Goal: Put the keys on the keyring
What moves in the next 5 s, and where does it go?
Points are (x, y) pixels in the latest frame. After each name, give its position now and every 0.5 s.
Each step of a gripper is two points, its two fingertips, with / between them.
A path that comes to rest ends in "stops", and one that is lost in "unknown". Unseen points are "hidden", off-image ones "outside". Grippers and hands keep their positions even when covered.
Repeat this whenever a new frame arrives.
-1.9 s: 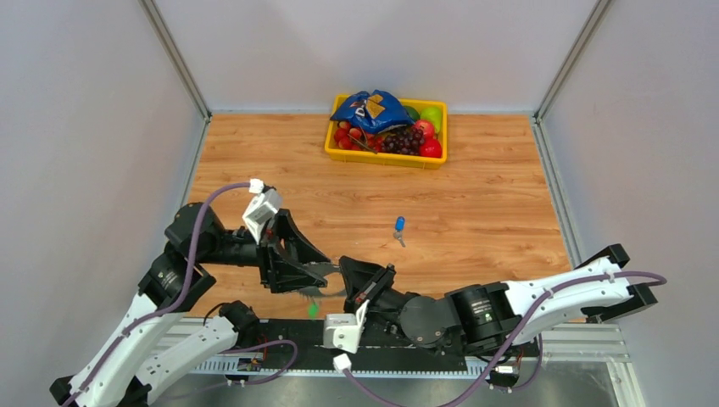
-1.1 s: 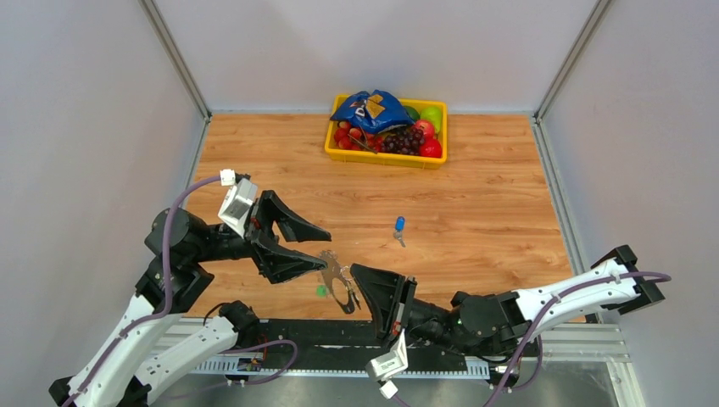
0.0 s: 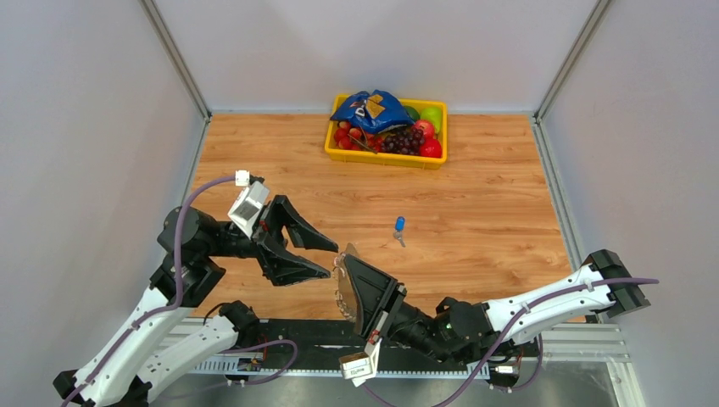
large metal keyring disc: (348, 281) (344, 275) (332, 292) (350, 287) (349, 287) (350, 292) (345, 277) (340, 262) (338, 246) (344, 272) (345, 283)
key with green tag: hidden hidden (328, 318) hidden hidden (340, 317) (342, 300) (343, 284) hidden (343, 291) (346, 299)
key with black tag: hidden (326, 295) hidden (337, 269) hidden hidden hidden hidden hidden hidden hidden
robot's left gripper: (337, 246)/(331, 270) (339, 255)/(336, 263) (338, 259)/(336, 263) (340, 257)/(334, 270) (345, 255)/(339, 267) (346, 258)/(346, 258) (344, 251)/(344, 251) (340, 236)/(340, 236) (332, 227)/(332, 227) (335, 247)/(335, 247) (343, 257)/(343, 257)
robot's right gripper: (344, 259)/(344, 259) (345, 259)/(345, 259) (344, 259)/(344, 259) (345, 257)/(345, 257) (343, 258)/(343, 258) (345, 257)/(345, 257) (354, 256)/(355, 254) (371, 251)/(389, 219) (359, 211)/(373, 186) (363, 245)/(364, 228) (350, 265)/(348, 251)

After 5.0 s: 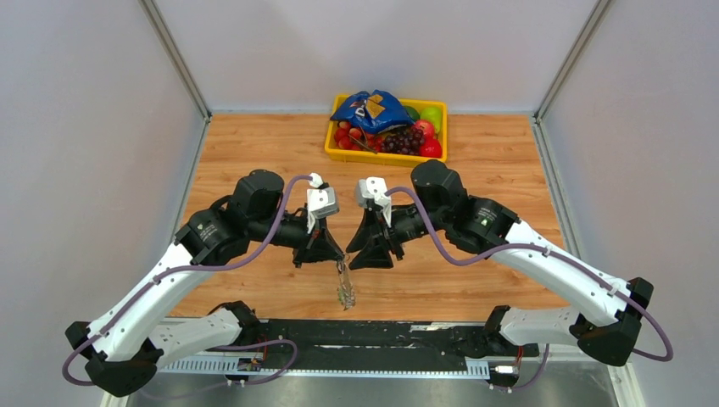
large metal keyring disc: (345, 283) (340, 279) (348, 284) (343, 277) (348, 272) (352, 267) (342, 265) (350, 250) (346, 253) (343, 258) (342, 265)
key with green tag: (346, 299) (337, 293) hidden hidden hidden (357, 289) (344, 287) hidden hidden (343, 272) (339, 277)
key with black tag: hidden hidden hidden (334, 262) (334, 261) (342, 252) (346, 249) (346, 238) hidden hidden hidden
robot's left gripper: (343, 258)/(343, 258) (343, 258)/(343, 258) (343, 257)/(343, 257) (340, 255)/(340, 255) (338, 243)/(340, 253) (329, 230)/(332, 251) (337, 221)/(338, 237) (342, 225)/(342, 239) (343, 230)/(343, 237) (345, 235)/(345, 235) (346, 243)/(346, 243)
robot's right gripper: (349, 265)/(347, 251) (346, 261)/(344, 247) (344, 259)/(343, 249) (343, 254)/(343, 254) (344, 252)/(344, 252) (351, 239)/(351, 239) (348, 241)/(348, 241) (350, 235)/(350, 235) (344, 240)/(344, 240) (345, 241)/(345, 238) (350, 242)/(353, 223)

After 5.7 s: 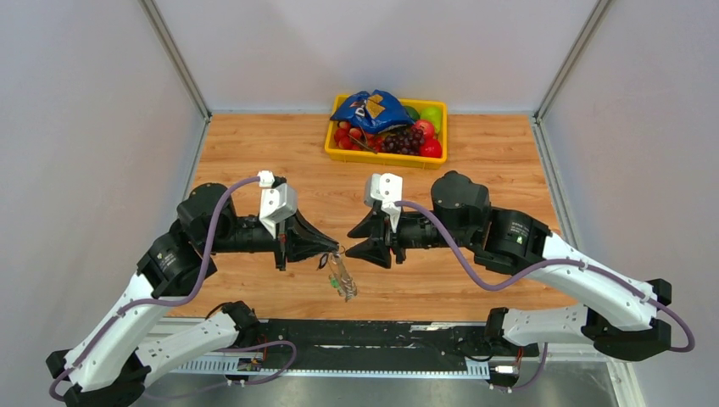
large metal keyring disc: (342, 275) (341, 272) (340, 277) (352, 271) (376, 251) (399, 235) (414, 233) (429, 228) (416, 233) stops
key with green tag: (335, 283) (339, 274) (339, 287) (345, 296) hidden (386, 259) (398, 269) hidden (405, 253) (398, 258) (399, 257)
key with black tag: (324, 261) (330, 256) (325, 260) (337, 258) (354, 251) hidden hidden hidden hidden (433, 222) (431, 221)
robot's left gripper: (339, 246)/(339, 246) (340, 247)/(340, 247) (338, 248)/(338, 248) (333, 238)/(334, 256) (341, 209)/(348, 230) (366, 217)/(377, 227) (378, 228)/(389, 233) (394, 221)/(405, 226) (391, 224)/(401, 229) (393, 228)/(402, 233) (397, 227)/(404, 231)
robot's right gripper: (346, 252)/(348, 237) (342, 252)/(343, 239) (339, 250)/(340, 248) (346, 250)/(346, 250) (379, 240)/(379, 240) (413, 212)/(413, 212) (424, 207)/(424, 207) (432, 209)/(432, 209) stops

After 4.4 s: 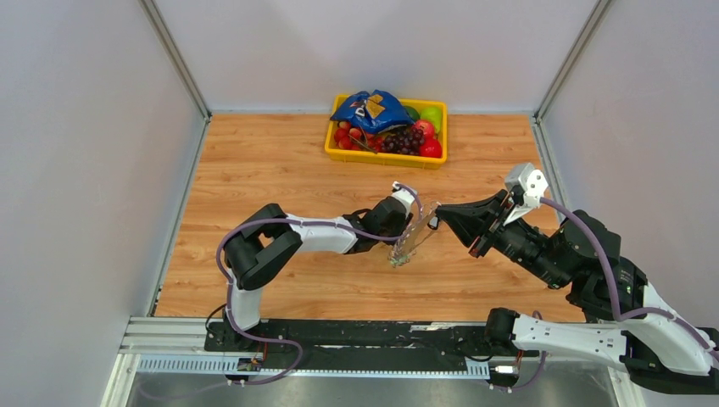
large metal keyring disc: (413, 236) (412, 236) (410, 236) (408, 236) (425, 243) (404, 250) (410, 242) (404, 245) (393, 246) (382, 249) (377, 257)
key with green tag: (398, 259) (398, 257) (399, 256) (400, 255) (437, 258) (397, 274) (417, 260) hidden hidden (380, 260) (380, 268)
key with black tag: (434, 223) (431, 222) (428, 220) (426, 219) (429, 229) (408, 232) hidden hidden hidden (379, 235) (372, 242)
key with blue tag: hidden hidden hidden hidden (384, 224) (363, 225) (359, 229) (354, 229) (359, 248) (365, 266) (363, 272)
robot's left gripper: (393, 227)/(402, 232) (397, 227)/(405, 232) (398, 227)/(398, 227) (391, 223)/(391, 223) (385, 216)/(385, 216) (359, 212)/(359, 212) (346, 214)/(346, 214) (348, 220)/(348, 220) (361, 239)/(361, 239) (358, 256)/(358, 256) (359, 258)/(359, 258)
robot's right gripper: (436, 209)/(436, 209) (434, 210)/(434, 210) (434, 210)/(434, 210) (429, 213)/(429, 213) (432, 220)/(432, 220) (416, 224)/(416, 224) (417, 223)/(417, 223) (408, 229)/(408, 229) (393, 231)/(393, 231) (382, 234)/(382, 234) (380, 246)/(380, 246)

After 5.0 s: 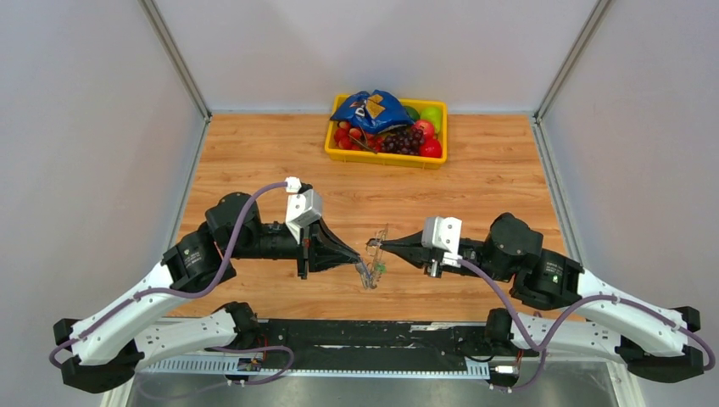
large metal keyring disc: (376, 257) (375, 257) (374, 257) (372, 258) (371, 258) (372, 238) (372, 219) (374, 229) (373, 241) (369, 237) (367, 253)
key with green tag: (380, 269) hidden hidden hidden hidden hidden (373, 245) (376, 245) (374, 264) (349, 273) (343, 314)
key with black tag: (372, 243) hidden hidden hidden hidden hidden hidden (364, 207) hidden hidden hidden
key with blue tag: (363, 272) (364, 264) (365, 257) (364, 251) (362, 250) (356, 252) (345, 258) (339, 262) (339, 262) (345, 260) (354, 256)
robot's left gripper: (359, 258)/(359, 258) (353, 257)/(353, 257) (364, 248)/(364, 248) (362, 242)/(362, 242) (358, 239)/(358, 239) (352, 237)/(352, 237) (336, 241)/(336, 241) (333, 246)/(333, 246) (333, 246)/(333, 246) (339, 244)/(339, 244) (351, 243)/(351, 243)
robot's right gripper: (380, 246)/(380, 246) (383, 252)/(383, 252) (373, 246)/(373, 246) (369, 245)/(369, 245) (376, 238)/(376, 238) (363, 240)/(363, 240) (392, 164)/(392, 164) (373, 210)/(373, 210) (376, 217)/(376, 217) (372, 221)/(372, 221) (369, 235)/(369, 235)

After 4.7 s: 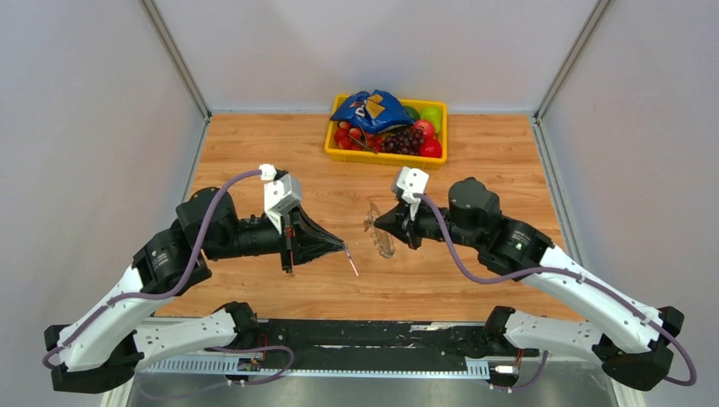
large metal keyring disc: (380, 229) (355, 273) (356, 269) (357, 255) (361, 258) (356, 262) (354, 250) (356, 252) stops
key with green tag: hidden (343, 314) hidden hidden hidden (337, 284) hidden hidden (344, 275) hidden (356, 272)
robot's right gripper: (374, 223)/(374, 223) (362, 238)/(362, 238) (361, 233)/(361, 233) (362, 239)/(362, 239) (360, 241)/(360, 241) (357, 241)/(357, 241) (358, 238)/(358, 238) (357, 239)/(357, 239) (355, 241)/(355, 241) stops

